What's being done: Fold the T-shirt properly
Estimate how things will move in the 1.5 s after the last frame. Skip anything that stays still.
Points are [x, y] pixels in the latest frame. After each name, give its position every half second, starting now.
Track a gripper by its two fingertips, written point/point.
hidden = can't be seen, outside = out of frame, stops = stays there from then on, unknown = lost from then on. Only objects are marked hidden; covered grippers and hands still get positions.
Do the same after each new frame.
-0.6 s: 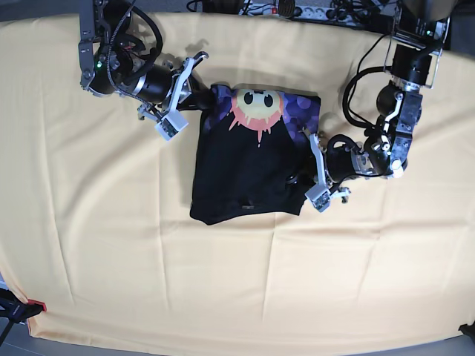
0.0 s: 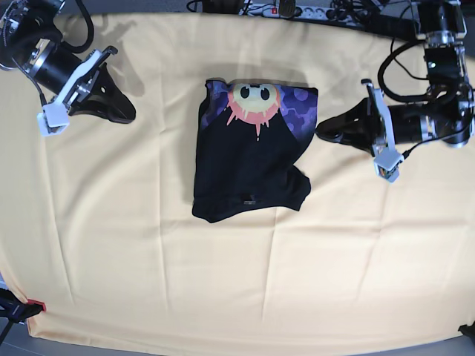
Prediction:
robot's left gripper: [310, 144]/[310, 143] [342, 35]/[342, 35] outside [347, 1]/[347, 1]
robot's right gripper: [140, 126]/[139, 126] [87, 39]/[86, 40] outside outside

